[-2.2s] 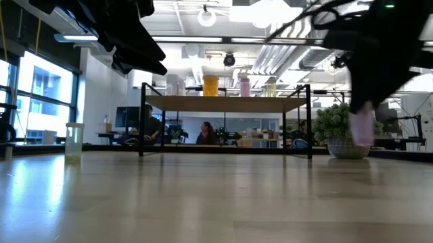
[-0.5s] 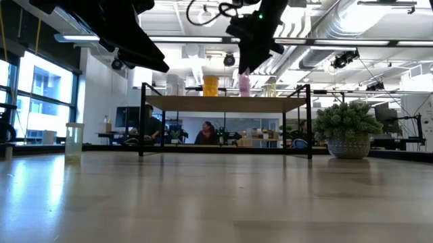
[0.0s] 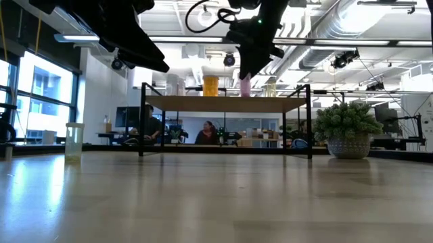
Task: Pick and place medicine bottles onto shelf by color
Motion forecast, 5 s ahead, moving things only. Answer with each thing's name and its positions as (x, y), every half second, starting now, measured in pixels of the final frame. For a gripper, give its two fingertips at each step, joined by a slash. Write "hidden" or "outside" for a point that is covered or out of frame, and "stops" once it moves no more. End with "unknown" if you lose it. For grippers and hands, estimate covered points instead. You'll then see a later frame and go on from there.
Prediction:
robot's left gripper: (168, 70)/(163, 60) (168, 70)/(163, 60) (168, 70)/(163, 60) (168, 70)/(163, 60) (168, 69)/(163, 61) (168, 69)/(163, 60) (152, 84)/(146, 72) (110, 93)/(100, 80) (51, 98)/(48, 87) (45, 133)/(43, 135) (57, 145)/(66, 149)
robot's right gripper: (242, 79)/(247, 80) (242, 80)/(248, 81) (241, 80)/(249, 81) (243, 68)/(250, 69) (257, 49)/(262, 53) (290, 74)/(292, 76) (283, 88)/(287, 89) (268, 89)/(273, 92) stops

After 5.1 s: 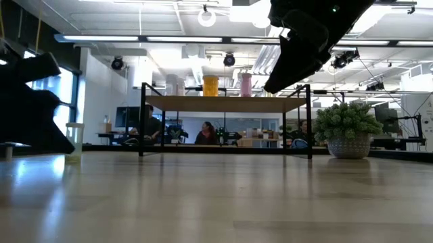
pale yellow medicine bottle: (74, 142) (74, 142) (71, 142) (69, 142) (86, 109) (128, 87) (175, 70) (178, 72) (183, 67) stops
robot's left gripper: (61, 145)/(73, 150) (72, 146)/(85, 153) (75, 148)/(81, 152) (72, 149)/(77, 152) (92, 129)/(92, 129) (148, 91)/(144, 87) (185, 84)/(184, 82) (189, 85)/(188, 82) (195, 77)/(194, 73) stops
robot's right gripper: (267, 90)/(271, 92) (267, 90)/(271, 92) (267, 90)/(271, 92) (267, 90)/(271, 92) (253, 73)/(257, 81) (229, 41)/(232, 53) outside/(207, 16) (188, 28)/(190, 43) (177, 41)/(179, 56) (178, 43)/(180, 55) (179, 46)/(180, 54)

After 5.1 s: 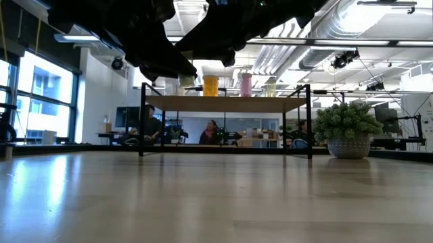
pale yellow medicine bottle: (185, 66) (185, 66) (211, 52) (236, 24) (261, 44) (273, 74) (276, 82) (277, 86) stops
robot's right gripper: (180, 47)/(181, 54) (180, 47)/(180, 54) (197, 47)/(199, 53) (240, 2)/(242, 7) (265, 43)/(269, 45) (269, 67)/(274, 68) (271, 74)/(275, 76) (272, 78)/(276, 80) (271, 78)/(278, 81) (266, 67)/(273, 71) (273, 53)/(280, 58)

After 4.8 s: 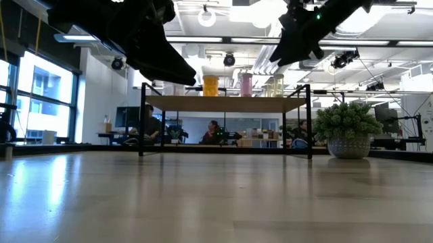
robot's right gripper: (269, 61)/(277, 66) (287, 46)/(292, 53) (334, 32)/(336, 45) (407, 21)/(406, 42) outside outside outside outside outside outside outside

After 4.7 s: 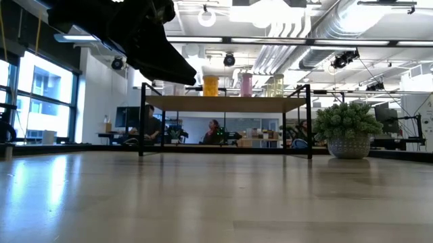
orange medicine bottle: hidden hidden hidden (270, 85) (265, 85) (250, 72) (228, 50) (223, 45) (219, 39) stops
robot's left gripper: (195, 82)/(195, 75) (195, 82)/(195, 75) (195, 82)/(195, 75) (195, 82)/(195, 75) (195, 83)/(195, 75) (200, 75)/(201, 63) (210, 59)/(215, 43) (215, 50)/(219, 34) (217, 47)/(219, 35) stops
robot's right gripper: outside outside (310, 80)/(318, 91) (266, 73)/(273, 82) (264, 74)/(271, 83) (249, 65)/(256, 75) (223, 29)/(231, 44) (217, 23)/(226, 39) stops

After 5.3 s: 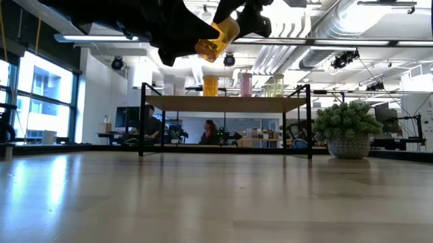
orange medicine bottle: (217, 38) (216, 40) (219, 41) (220, 41) (221, 35) (225, 29) (225, 29) (223, 33) (218, 39) stops
robot's left gripper: (216, 47)/(218, 37) (215, 50)/(218, 41) (217, 48)/(224, 40) (216, 53)/(226, 47) (219, 39)/(228, 33) (221, 34)/(231, 28) (220, 37)/(230, 31) (219, 40)/(229, 35) (216, 42)/(227, 38) (217, 42)/(227, 37) (217, 45)/(227, 41)
robot's right gripper: (218, 23)/(226, 42) (220, 10)/(229, 35) outside outside outside/(235, 18) (220, 5)/(229, 25) (215, 0)/(224, 25) (218, 7)/(228, 30) (222, 11)/(233, 32) (217, 6)/(227, 28) (213, 8)/(224, 31)

